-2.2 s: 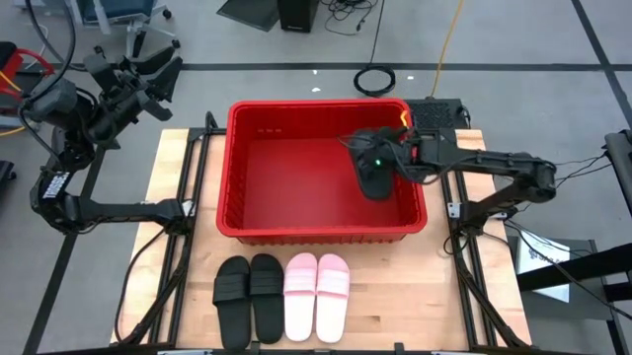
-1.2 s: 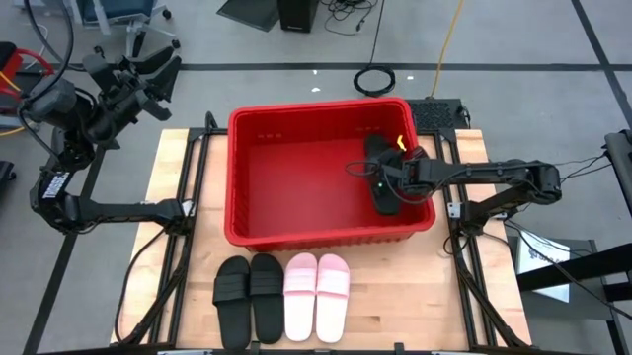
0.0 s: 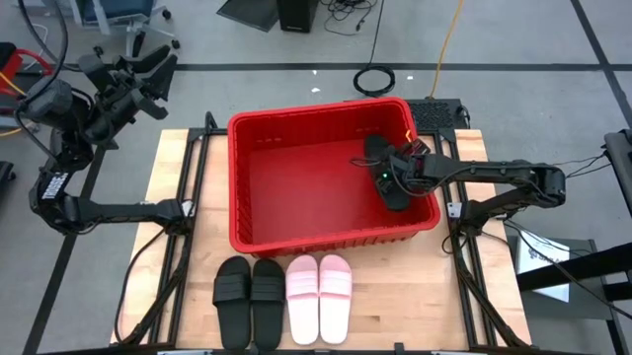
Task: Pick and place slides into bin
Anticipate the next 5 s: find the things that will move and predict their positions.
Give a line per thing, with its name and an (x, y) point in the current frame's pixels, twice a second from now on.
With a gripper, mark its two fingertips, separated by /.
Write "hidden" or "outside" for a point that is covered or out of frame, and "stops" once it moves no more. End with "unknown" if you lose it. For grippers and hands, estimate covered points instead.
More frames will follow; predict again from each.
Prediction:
red plastic bin: (331, 176) (333, 176) (339, 176) (345, 176) (347, 176) (347, 176) (347, 176) (347, 176) (347, 176) (344, 175) (333, 174)
black slide sandal: (386, 173) (389, 173) (393, 176) (397, 179) (398, 180) (398, 180) (398, 180) (398, 180) (398, 180) (396, 180) (388, 180)
robot's left gripper: (169, 47)/(176, 55) (166, 43)/(173, 52) (165, 43)/(172, 51) (165, 43)/(172, 52) (164, 42)/(172, 51) (176, 52)/(182, 60) (220, 100)/(228, 110) (256, 141)/(261, 154) (263, 152)/(266, 165) (252, 148)/(254, 161) (237, 129)/(243, 141)
robot's right gripper: (396, 168)/(396, 168) (395, 172)/(396, 171) (396, 177)/(401, 171) (404, 177)/(411, 167) (402, 173)/(408, 162) (380, 162)/(386, 153) (354, 140)/(361, 132) (356, 125)/(363, 117) (369, 111)/(377, 104) stops

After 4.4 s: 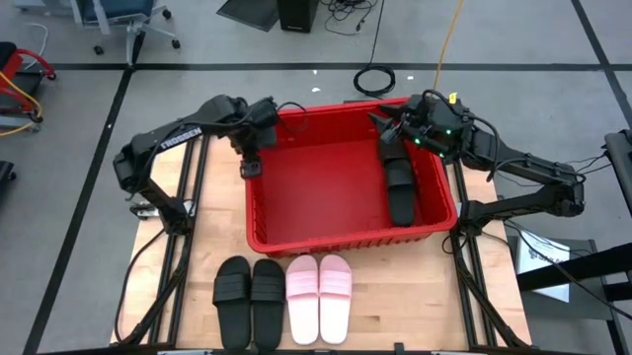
red plastic bin: (347, 176) (335, 174) (324, 172) (319, 170) stops
black slide sandal: (398, 180) (389, 180) (381, 180) stops
robot's left gripper: (255, 153)/(256, 165) (234, 132)/(240, 144) (268, 131)/(274, 141) (278, 121)/(284, 132) (277, 105)/(283, 116) (277, 89)/(284, 101) (236, 87)/(240, 100) (213, 95)/(212, 111) (197, 108)/(185, 125) (199, 129)/(182, 145) (205, 134)/(189, 149)
robot's right gripper: (369, 111)/(377, 104) (369, 112)/(377, 105) (369, 113)/(376, 106) (367, 116)/(375, 109) (367, 115)/(374, 109) (365, 107)/(370, 101) (380, 110)/(374, 100) (404, 154)/(393, 137) (384, 233)/(372, 209) (344, 302)/(341, 281) (325, 341)/(323, 324)

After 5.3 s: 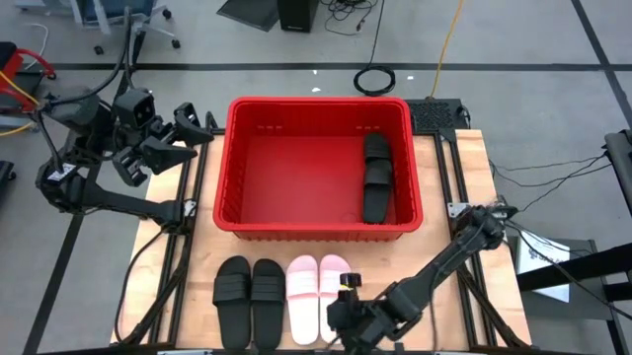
pink slide sandal: (335, 299) (335, 299) (335, 293) (335, 287) (335, 290) (334, 304) (320, 273) (298, 212) (281, 153) (306, 109) (331, 100)
robot's left gripper: (208, 138)/(193, 152) (208, 137)/(192, 152) (208, 137)/(192, 151) (210, 137)/(195, 151) (213, 136)/(198, 151) (212, 136)/(197, 151) (211, 135)/(196, 151) (202, 133)/(187, 150) (193, 114)/(181, 132) (197, 89)/(192, 106) (195, 83)/(191, 99)
robot's right gripper: (332, 324)/(331, 310) (329, 303)/(328, 291) (331, 280)/(333, 269) (329, 271)/(330, 268) (331, 273)/(331, 273) (336, 285)/(336, 285) (317, 278)/(317, 278) (298, 216)/(298, 216) (303, 135)/(303, 135) (328, 88)/(328, 88) (348, 82)/(348, 82)

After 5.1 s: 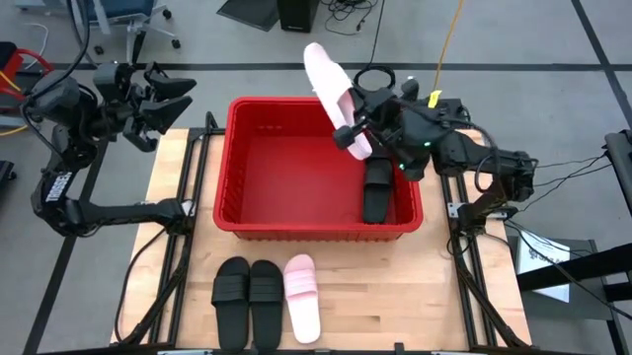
pink slide sandal: (336, 100) (332, 124) (334, 145) (342, 155) (350, 159) (342, 161) stops
robot's right gripper: (352, 84)/(352, 84) (338, 108)/(338, 108) (341, 131)/(341, 131) (348, 149)/(348, 149) (353, 144)/(353, 144) (347, 146)/(347, 145) (355, 154)/(355, 153) (349, 151)/(349, 150) (347, 155)/(353, 149) (328, 163)/(334, 156) (313, 159)/(318, 151)

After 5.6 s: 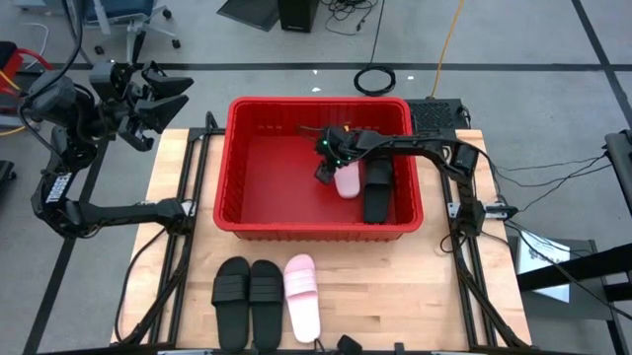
robot's left gripper: (191, 81)/(187, 97) (195, 81)/(191, 97) (193, 82)/(188, 98) (179, 99)/(164, 117) (164, 101)/(145, 119) (142, 99)/(118, 117) (128, 102)/(103, 121) (130, 121)/(103, 139) (130, 127)/(103, 145) (138, 128)/(112, 145) (141, 128)/(114, 144)
robot's right gripper: (319, 166)/(324, 158) (320, 165)/(326, 159) (284, 166)/(287, 161) (316, 117)/(306, 111) (368, 150)/(356, 130) (388, 170)/(376, 147) (369, 206)/(360, 182) (322, 212)/(321, 189) (282, 252)/(285, 231) (296, 273)/(298, 255) (311, 319)/(310, 303)

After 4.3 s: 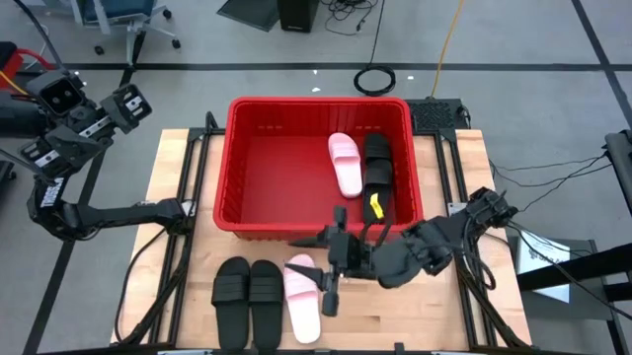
pink slide sandal: (302, 298) (302, 298) (302, 298) (302, 298) (302, 298) (302, 297) (305, 290) (309, 279) (311, 286) (315, 291) (315, 247)
robot's left gripper: (131, 127)/(104, 145) (141, 128)/(114, 145) (141, 124)/(115, 141) (148, 124)/(122, 140) (149, 122)/(124, 138) (153, 122)/(128, 137) (153, 122)/(128, 136) (153, 126)/(127, 140) (148, 121)/(122, 136) (148, 112)/(124, 128) (149, 103)/(126, 119)
robot's right gripper: (288, 261)/(291, 242) (309, 301)/(310, 284) (311, 327)/(310, 312) (316, 306)/(315, 293) (308, 297)/(308, 284) (308, 297)/(307, 285) (306, 274)/(307, 263) (304, 262)/(305, 256) (302, 265)/(302, 265) (307, 277)/(307, 277) (300, 236)/(300, 236)

